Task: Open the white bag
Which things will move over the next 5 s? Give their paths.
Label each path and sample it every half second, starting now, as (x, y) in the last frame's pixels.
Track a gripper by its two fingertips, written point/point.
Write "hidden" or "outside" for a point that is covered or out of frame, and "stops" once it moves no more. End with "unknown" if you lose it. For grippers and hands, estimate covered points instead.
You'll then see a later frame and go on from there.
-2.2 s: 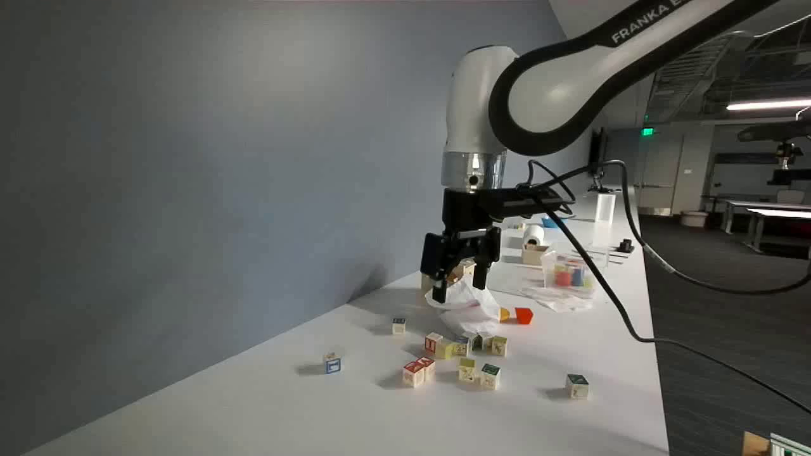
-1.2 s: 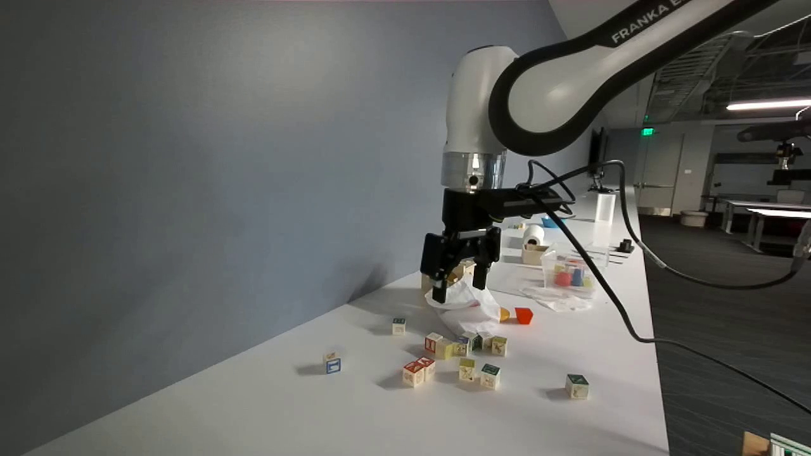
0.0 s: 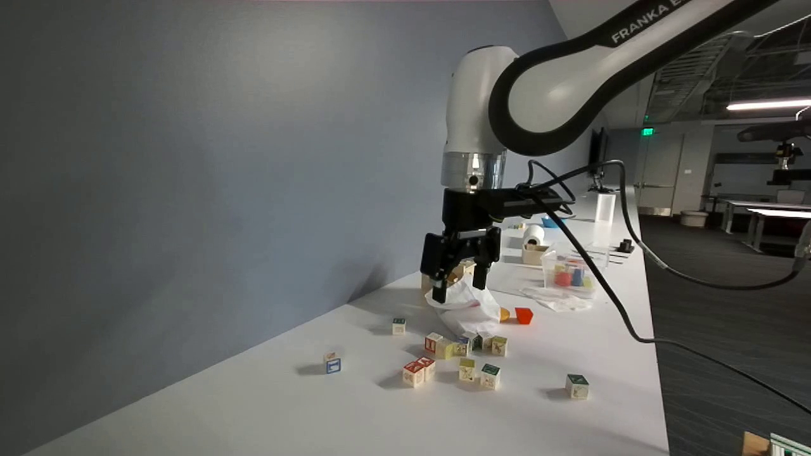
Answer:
gripper: (477, 286)/(440, 298) (497, 288)/(457, 299) (524, 281)/(482, 288) (541, 272)/(502, 276) (535, 278)/(499, 277) (534, 278)/(498, 277) (527, 273)/(492, 270) (512, 271)/(479, 265) (490, 280)/(463, 274) (477, 284)/(460, 279) (473, 277)/(472, 277)

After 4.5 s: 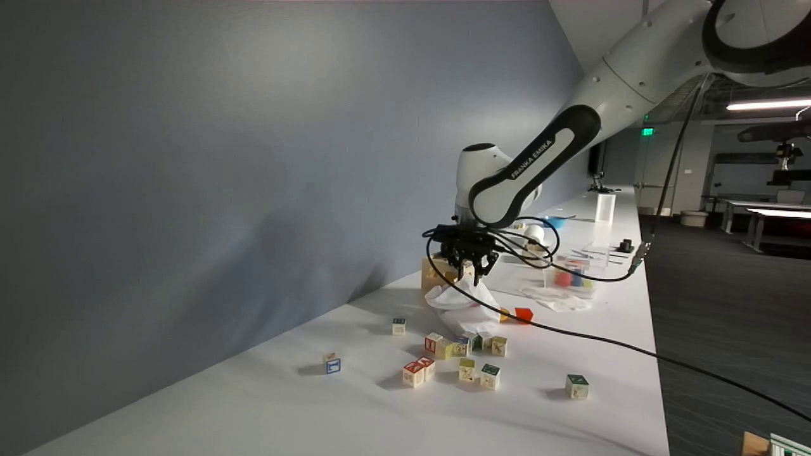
gripper: (476, 283)/(460, 279) (473, 276)/(473, 276) (480, 271)/(479, 271) (490, 287)/(490, 287) (507, 313)/(507, 313) (527, 316)/(517, 312) (521, 298)/(496, 289) (505, 301)/(499, 299) (503, 314)/(502, 314) (499, 304)/(499, 304) (491, 292)/(490, 292)

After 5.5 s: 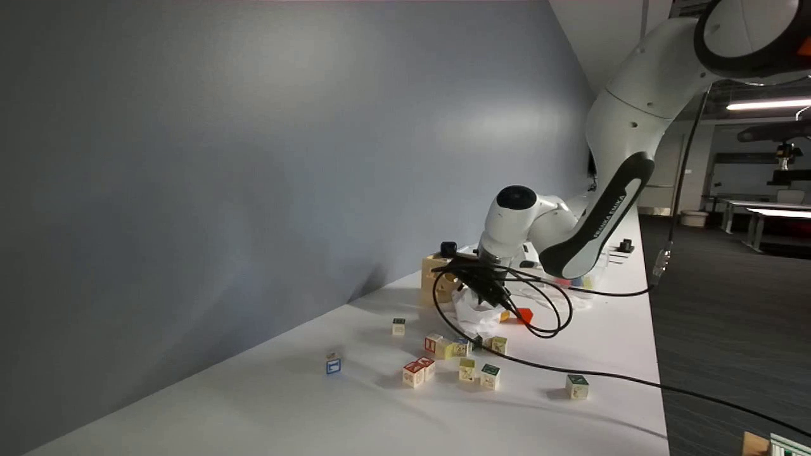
gripper: (479, 301)/(479, 300) (481, 310)/(474, 305) (491, 310)/(470, 294) (496, 304)/(470, 284) (492, 303)/(466, 285) (481, 294)/(470, 286) (473, 289)/(473, 288) (476, 267)/(476, 267) (499, 265)/(499, 265) (551, 221)/(547, 222) (566, 181)/(545, 189)

